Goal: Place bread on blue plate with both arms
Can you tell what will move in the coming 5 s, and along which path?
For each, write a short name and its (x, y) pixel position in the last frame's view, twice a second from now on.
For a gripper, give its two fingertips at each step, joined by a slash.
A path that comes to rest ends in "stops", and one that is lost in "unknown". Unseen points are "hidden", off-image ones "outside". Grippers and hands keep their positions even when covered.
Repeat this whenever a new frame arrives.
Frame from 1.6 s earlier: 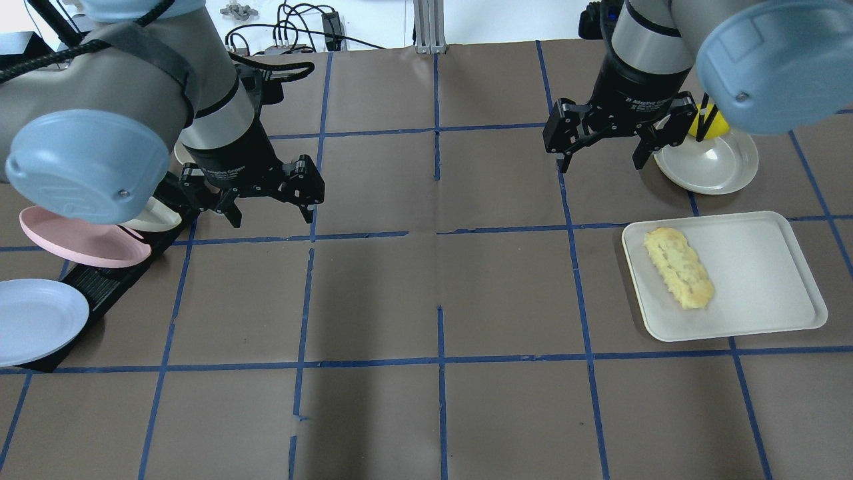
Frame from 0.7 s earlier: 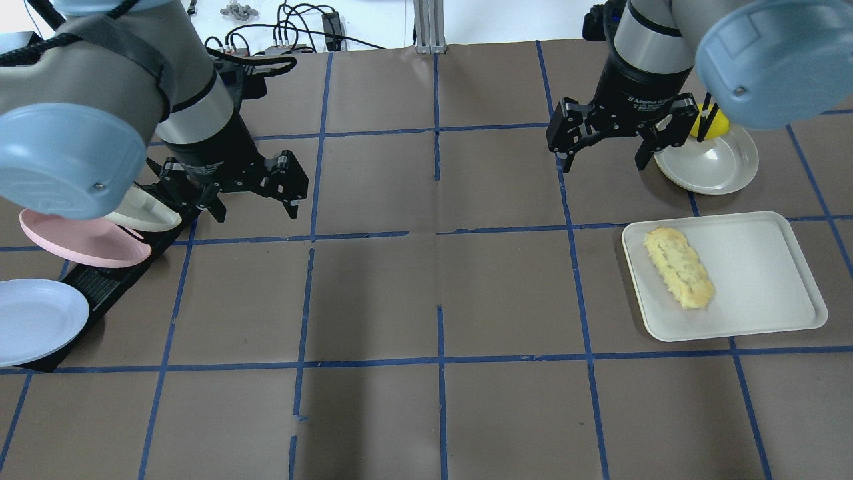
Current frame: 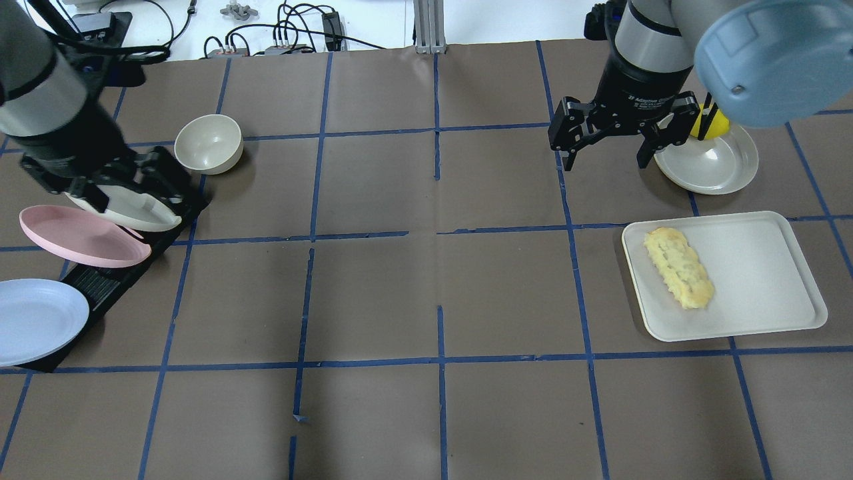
robot's left gripper: (116, 208)/(187, 209) outside/(26, 242) outside outside outside outside outside outside outside outside outside

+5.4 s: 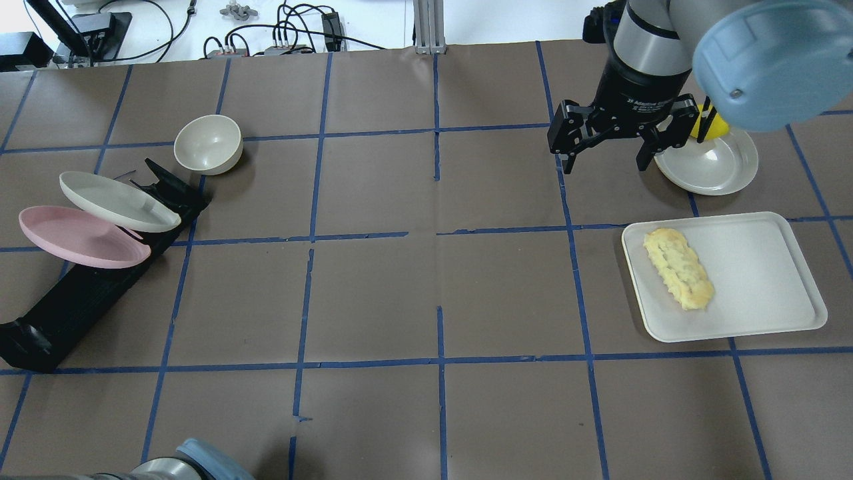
blue plate: hidden (1, 304) (135, 241) (258, 230) (381, 218) (430, 226) (432, 233) stops
robot's left gripper: outside outside (67, 221)/(70, 221) (243, 192)/(245, 192) (344, 204)/(346, 204) (379, 217)/(381, 217) (362, 206)/(392, 203) (272, 166)/(331, 161) (209, 177)/(273, 173) (207, 184)/(272, 180) (210, 186)/(274, 182)
robot's right gripper: (568, 167)/(636, 165) (568, 166)/(636, 164) (568, 167)/(636, 165) (568, 167)/(636, 165) (568, 167)/(637, 165) (569, 168)/(637, 165) (569, 168)/(638, 165) (573, 170)/(641, 168) (624, 184)/(689, 185) (651, 228)/(709, 226) (665, 253)/(719, 247)

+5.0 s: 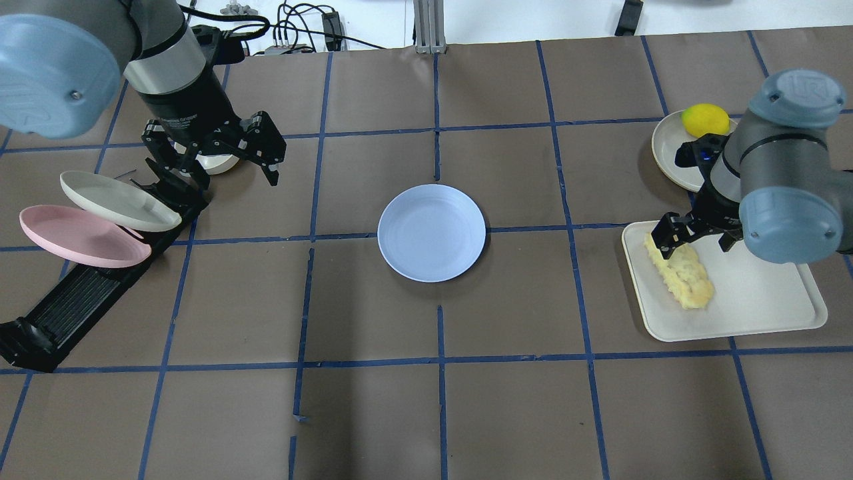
yellow bread: (680, 268) (680, 268) (681, 264) (677, 232) (620, 201) (486, 198) (432, 217) (431, 228) (445, 237) stops
robot's right gripper: (665, 251)/(719, 245) (657, 273)/(706, 265) (691, 277)/(708, 273) (684, 244)/(692, 242) (597, 204)/(604, 203) (487, 202)/(494, 200) (430, 223)/(436, 222) (425, 234)/(441, 231) (426, 212)/(474, 207) (495, 151)/(552, 148) (582, 132)/(649, 130)

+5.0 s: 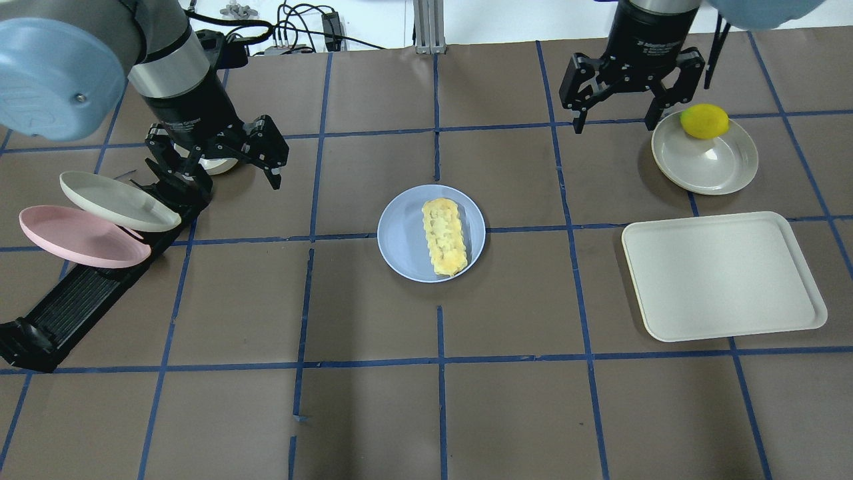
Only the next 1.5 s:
robot's right gripper: (579, 129)/(646, 127) (590, 156)/(658, 154) stops

